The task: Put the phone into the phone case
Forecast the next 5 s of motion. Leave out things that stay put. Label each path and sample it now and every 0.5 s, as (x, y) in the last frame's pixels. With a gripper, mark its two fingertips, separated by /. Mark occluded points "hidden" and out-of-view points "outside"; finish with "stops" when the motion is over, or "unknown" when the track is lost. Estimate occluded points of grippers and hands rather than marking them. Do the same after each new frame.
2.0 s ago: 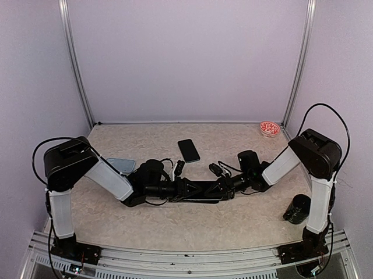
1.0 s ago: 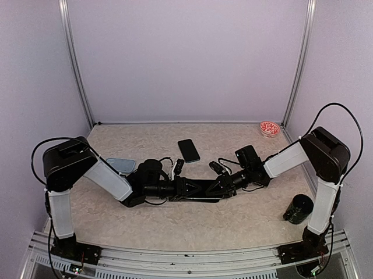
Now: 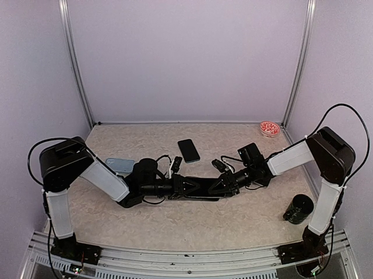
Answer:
phone in black case: (196, 189) (197, 188) (199, 183) (201, 182) (204, 184) (206, 185) (208, 185) (208, 185) (209, 184) (208, 187) (205, 186)
robot's left gripper: (198, 187)/(199, 187) (195, 187)/(197, 187) (195, 182)/(196, 181) (196, 180)/(197, 179) (197, 181)/(198, 181) (200, 184)/(200, 184) stops
robot's right gripper: (210, 191)/(212, 194) (211, 190)/(216, 195) (221, 178)/(226, 182) (224, 176)/(230, 180) (226, 173)/(227, 178) (228, 171)/(225, 174) (225, 176)/(222, 178) (224, 179)/(222, 180) (223, 179)/(222, 180) (222, 182)/(221, 182) (222, 182)/(221, 182)

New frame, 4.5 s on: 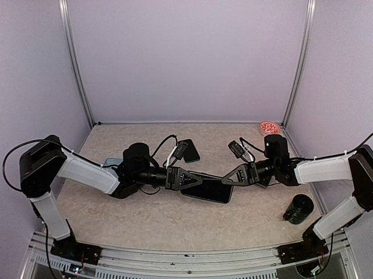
phone in black case: (207, 187) (205, 186) (202, 186) (197, 177) (196, 176) (195, 176) (195, 176) (197, 179) (199, 183) (201, 185) (203, 188)
robot's left gripper: (201, 181)/(202, 182) (201, 181)/(201, 181) (196, 181)/(196, 181) (190, 172)/(190, 172) (189, 171)/(189, 171) (188, 171)/(188, 171) (188, 171)/(188, 171) (191, 173)/(191, 173) (193, 177)/(194, 177) (199, 180)/(199, 179) (202, 184)/(202, 183)
robot's right gripper: (222, 182)/(221, 182) (222, 182)/(221, 182) (221, 181)/(220, 182) (220, 182)/(219, 183) (216, 186)/(216, 187) (215, 186)/(215, 186) (215, 186)/(215, 187) (216, 181)/(219, 179) (216, 178)/(223, 171) (209, 193)/(216, 174) (200, 203)/(209, 180)

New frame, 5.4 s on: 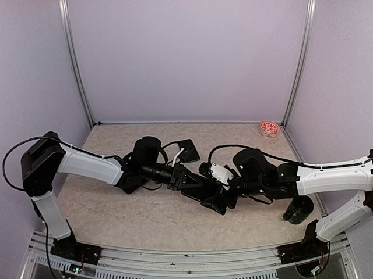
phone in black case: (205, 190) (206, 192) (207, 193) (208, 196) (212, 192) (220, 174) (226, 156) (228, 145) (227, 141) stops
robot's left gripper: (202, 185)/(202, 184) (202, 187)/(203, 187) (203, 186)/(204, 186) (203, 188)/(205, 186) (187, 180)/(194, 175) (168, 171)/(178, 168) (149, 162)/(162, 160) (129, 161)/(148, 158) (122, 166)/(141, 164) stops
robot's right gripper: (202, 204)/(212, 180) (200, 206)/(211, 181) (197, 204)/(209, 181) (198, 206)/(207, 187) (201, 207)/(210, 188) (208, 184)/(221, 170) (215, 159)/(232, 151) (218, 146)/(234, 142) (219, 143)/(234, 142) (216, 142)/(231, 142) (219, 144)/(233, 145)

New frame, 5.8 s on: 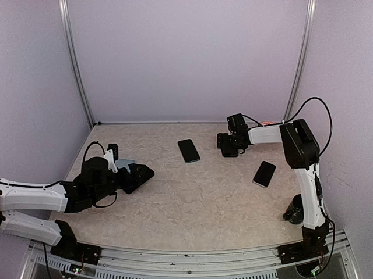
robot's left gripper: (127, 171)/(145, 167) (127, 170)/(145, 166) (127, 172)/(146, 168) (129, 170)/(147, 166) (131, 169)/(149, 165) (131, 169)/(149, 165) (125, 165)/(143, 160) (118, 174)/(136, 167) (133, 175)/(151, 173) (147, 170)/(162, 167) (150, 172)/(160, 170)
robot's right gripper: (219, 142)/(237, 144) (226, 143)/(245, 143) (234, 151)/(249, 150) (237, 151)/(250, 150) (237, 152)/(250, 152) (232, 146)/(249, 144) (202, 139)/(221, 133) (191, 149)/(210, 143) (192, 153)/(210, 146) (208, 156)/(227, 149) (214, 150)/(234, 143)

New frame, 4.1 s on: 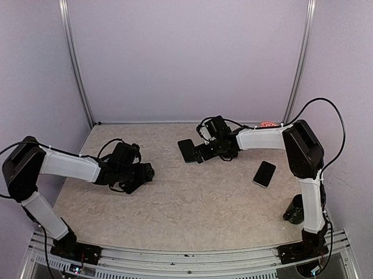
black case with camera cutout: (136, 179) (136, 179) (136, 179) (139, 179) (149, 183) (157, 189) (159, 192) stops
robot's left gripper: (136, 174)/(153, 172) (148, 172)/(162, 169) (152, 172)/(159, 170) (155, 172)/(156, 172) (171, 184)/(171, 184) (178, 191)/(178, 191) (179, 195)/(180, 195) (171, 187)/(186, 189) (149, 166)/(173, 165) (128, 169)/(149, 161) (130, 169)/(150, 160)
robot's right gripper: (194, 157)/(212, 149) (211, 152)/(230, 146) (215, 151)/(234, 144) (216, 149)/(235, 143) (215, 144)/(235, 139) (213, 141)/(232, 136) (200, 143)/(218, 138) (191, 155)/(209, 148) (187, 155)/(204, 148) (185, 158)/(203, 152) (183, 157)/(201, 153)

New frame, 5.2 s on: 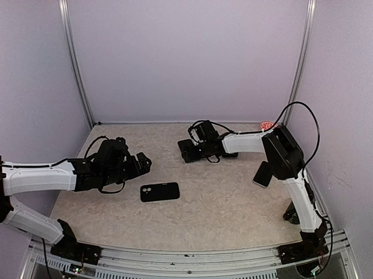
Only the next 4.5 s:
black phone with light blue edge: (189, 151) (189, 151) (188, 151) (192, 155) (199, 165) (205, 176) (203, 182) stops
robot's left gripper: (130, 170)/(150, 162) (129, 173)/(149, 165) (128, 174)/(148, 165) (128, 174)/(148, 165) (129, 174)/(149, 165) (147, 165)/(167, 158) (168, 166)/(187, 161) (166, 165)/(185, 160) (158, 167)/(177, 161) (157, 167)/(176, 161)
robot's right gripper: (182, 156)/(200, 152) (181, 157)/(199, 152) (182, 157)/(197, 153) (186, 160)/(200, 155) (198, 174)/(211, 167) (204, 184)/(216, 175) (204, 176)/(214, 167) (193, 176)/(210, 163) (193, 186)/(211, 174) (193, 187)/(210, 176)

